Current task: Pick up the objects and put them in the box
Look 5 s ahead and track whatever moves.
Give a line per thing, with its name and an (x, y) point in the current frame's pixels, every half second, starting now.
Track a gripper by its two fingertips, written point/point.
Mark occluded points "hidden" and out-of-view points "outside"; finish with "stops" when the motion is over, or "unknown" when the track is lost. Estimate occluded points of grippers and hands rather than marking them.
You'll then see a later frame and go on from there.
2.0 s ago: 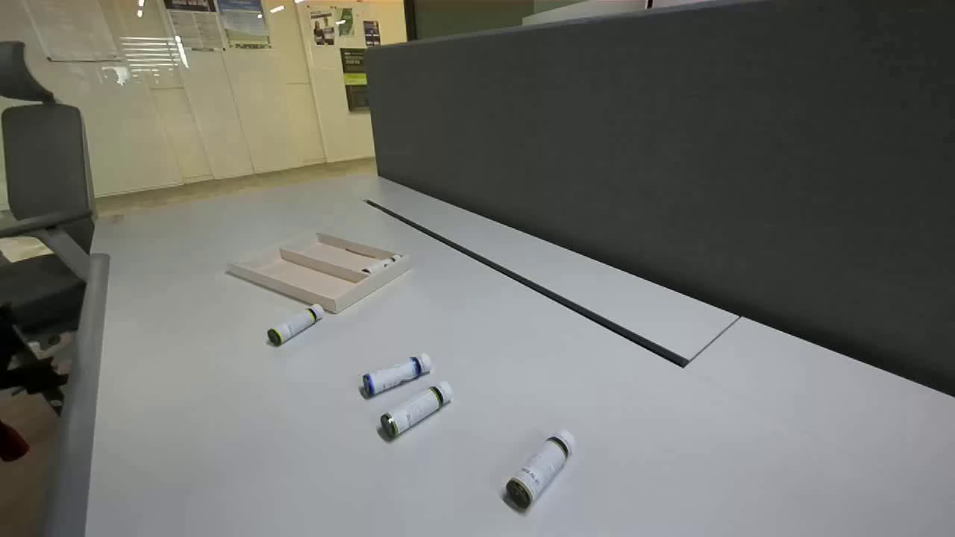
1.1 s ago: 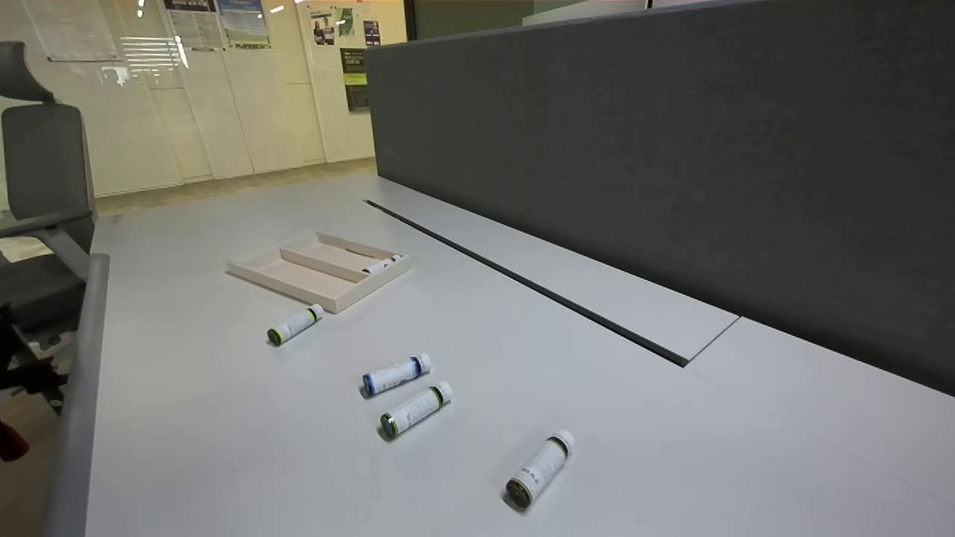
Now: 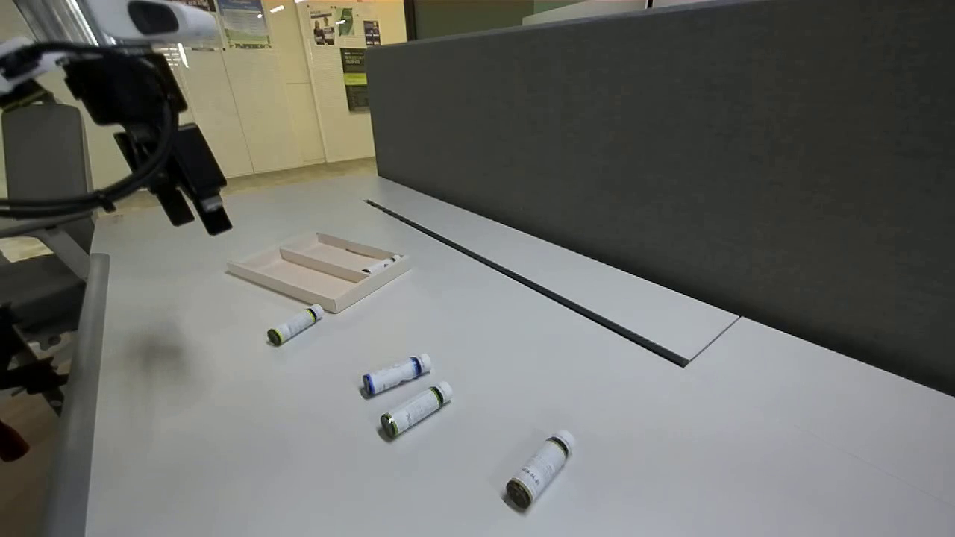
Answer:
white tube with olive bands: (295, 325) (295, 325) (295, 325) (295, 325) (295, 325) (294, 324) (294, 313) (300, 288) (309, 279) (323, 278) (332, 277)
gripper: (223, 229)/(187, 222) (231, 243)/(196, 235) (241, 270)/(203, 261) (285, 310)/(246, 298) (303, 327)/(266, 316) (302, 328)/(284, 323) (303, 323)/(291, 320) (308, 294)/(296, 291) (320, 287)/(308, 284) (331, 285)/(321, 282) (343, 285)/(332, 281)

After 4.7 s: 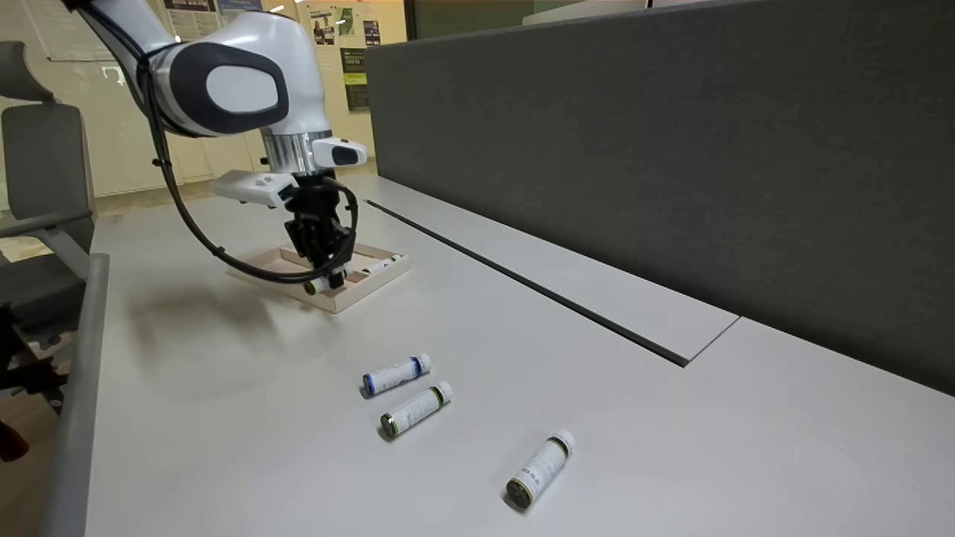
white tube with olive bands: (328, 279) (335, 276) (340, 279) (344, 281) (349, 284) stops
gripper: (338, 286)/(327, 283) (346, 283)/(335, 280) (349, 283)/(339, 280) (351, 291)/(340, 288) (359, 291)/(337, 284) (362, 281)/(343, 276) (355, 273)/(354, 273) (349, 273)/(349, 273) (343, 281)/(343, 281) (349, 281)/(349, 281) (358, 255)/(357, 255)

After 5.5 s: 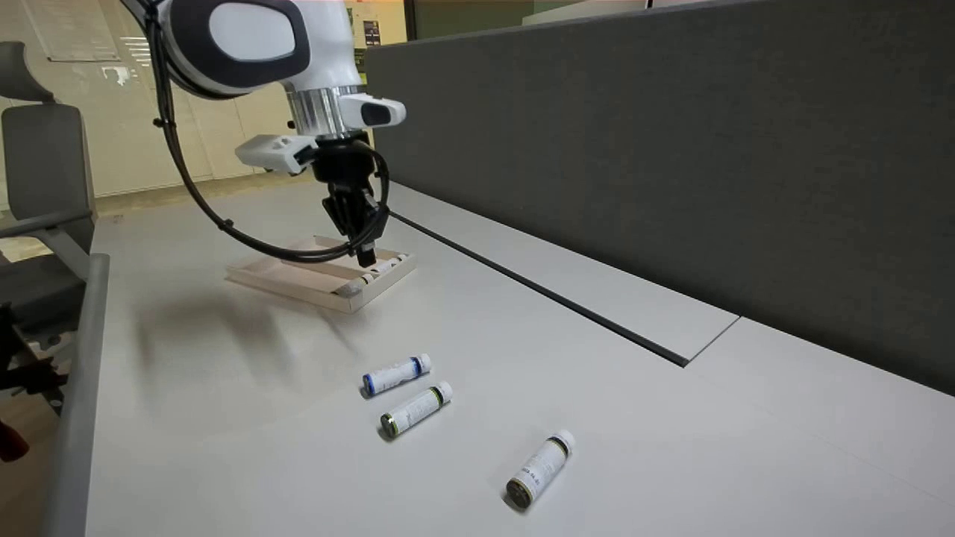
white tube with blue bands: (397, 374) (397, 374) (397, 374) (397, 374) (397, 374) (398, 366) (398, 321) (380, 261) (339, 254) (325, 266) (324, 272)
gripper: (369, 264)/(369, 264) (384, 326)/(368, 316) (389, 351)/(358, 326) (396, 372)/(367, 339) (394, 389)/(367, 354) (385, 390)/(373, 373) (398, 343)/(389, 335) (379, 267)/(369, 263) (330, 270)/(319, 267) (320, 281)/(309, 277) (323, 282)/(313, 277)

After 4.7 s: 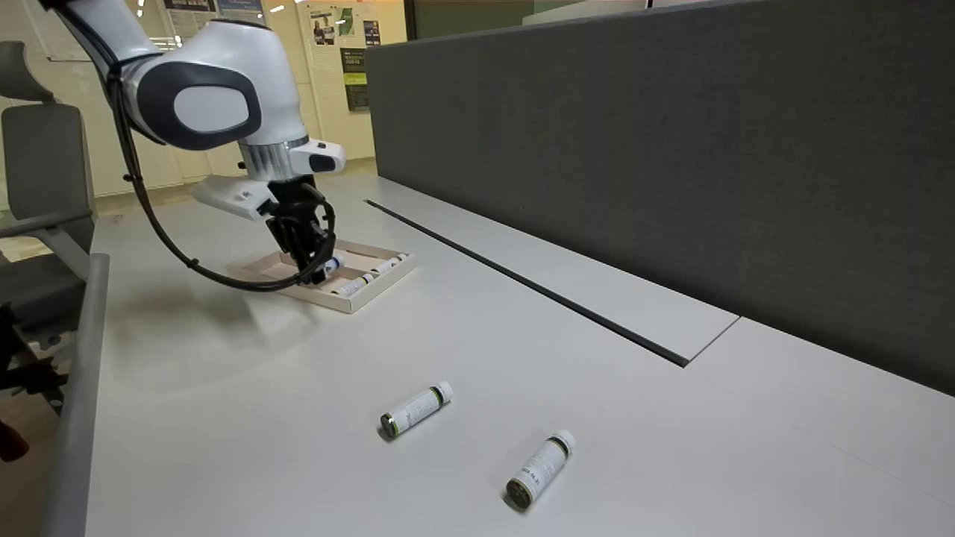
white tube with blue bands: (321, 270) (326, 272) (329, 273) (330, 275) (323, 282) (323, 284) (323, 285) (324, 286) (328, 288) (345, 293) (348, 297)
gripper: (320, 281)/(310, 277) (325, 282)/(315, 278) (329, 283)/(319, 279) (327, 284)/(317, 279) (316, 295)/(306, 289) (325, 294)/(302, 281) (325, 270)/(311, 263) (307, 268)/(306, 268) (308, 296)/(308, 296) (324, 307)/(324, 307) (331, 301)/(331, 301)

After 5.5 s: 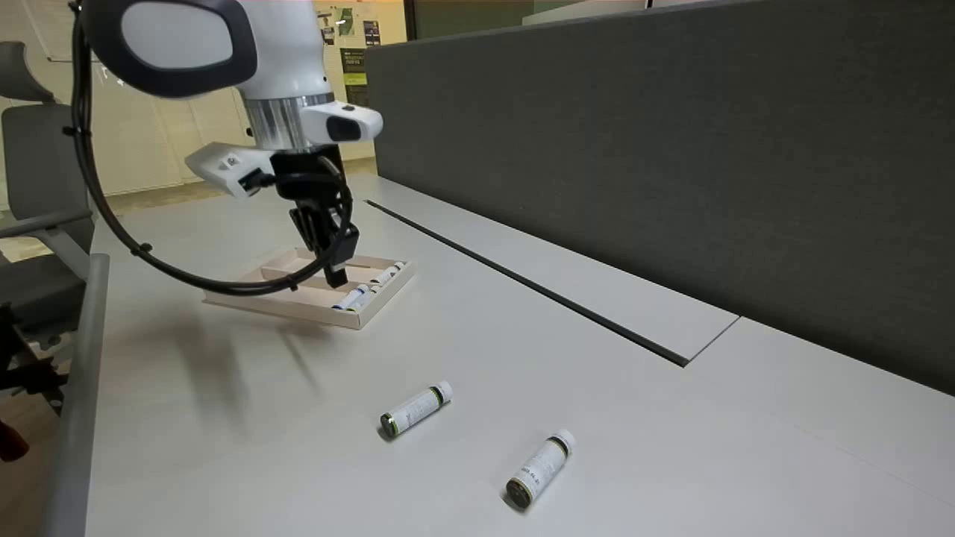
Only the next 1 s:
gripper: (341, 284)/(338, 283) (354, 227)/(329, 221) (330, 200)/(289, 193)

